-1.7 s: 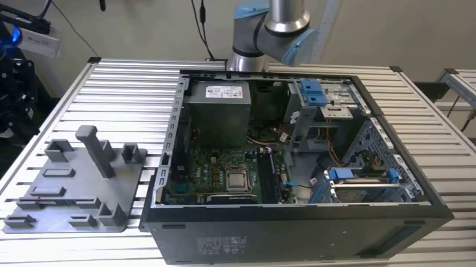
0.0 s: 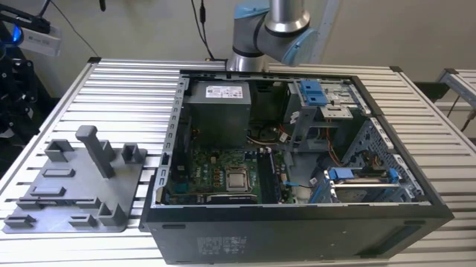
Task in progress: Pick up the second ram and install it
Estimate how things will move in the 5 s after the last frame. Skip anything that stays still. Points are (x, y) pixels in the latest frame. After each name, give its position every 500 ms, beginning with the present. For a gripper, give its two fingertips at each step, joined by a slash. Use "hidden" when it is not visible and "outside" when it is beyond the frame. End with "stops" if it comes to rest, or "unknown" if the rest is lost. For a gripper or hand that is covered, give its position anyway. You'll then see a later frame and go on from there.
gripper: (31, 136)/(23, 146) (31, 137)/(23, 147) (30, 140)/(21, 151) (32, 144)/(24, 154) (34, 147)/(26, 157) (37, 150)/(29, 160) (37, 151)/(30, 161) (38, 151)/(30, 161) (39, 153)/(31, 163) (41, 155)/(33, 165) (43, 157)/(35, 167)

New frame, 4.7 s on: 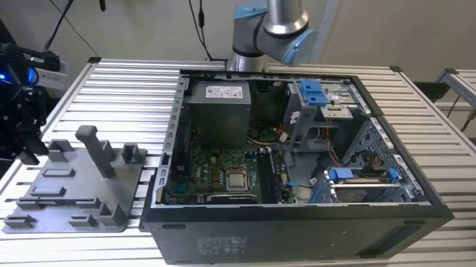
gripper: (42, 156)/(34, 166) (43, 158)/(36, 168) (45, 160)/(38, 170) (47, 162)/(40, 171) (48, 163)/(41, 173) (50, 165)/(43, 175) (51, 167)/(45, 177) (53, 169)/(46, 178) (54, 170)/(47, 180) (55, 171)/(49, 181) (55, 174)/(49, 183)

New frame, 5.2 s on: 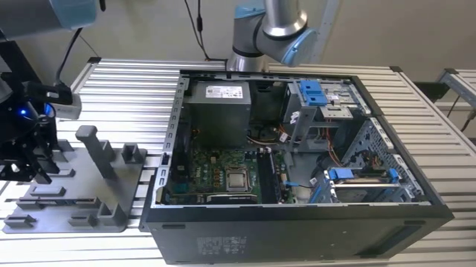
gripper: (54, 174)/(48, 184) (54, 177)/(48, 187) (56, 179)/(50, 189) (57, 181)/(52, 191) (57, 181)/(52, 191) (58, 182)/(52, 191) (60, 184)/(54, 193) (60, 186)/(55, 196) (59, 190)/(53, 200) (59, 195)/(54, 205) (61, 197)/(56, 207)

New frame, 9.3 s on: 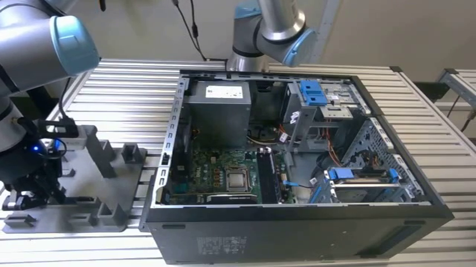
RAM stick: (57, 200) (56, 200) (56, 200) (54, 198) (53, 196) (51, 195) (50, 194) (50, 193) (49, 192) (47, 189) (44, 186)
gripper: (60, 202)/(60, 204) (60, 202)/(59, 204) (60, 201)/(59, 203) (58, 200)/(57, 202) (56, 198)/(55, 200) (55, 196)/(54, 198) (54, 196)/(53, 198) (53, 195)/(53, 197) (52, 194)/(51, 196) (50, 192)/(49, 194) (47, 188)/(46, 191)

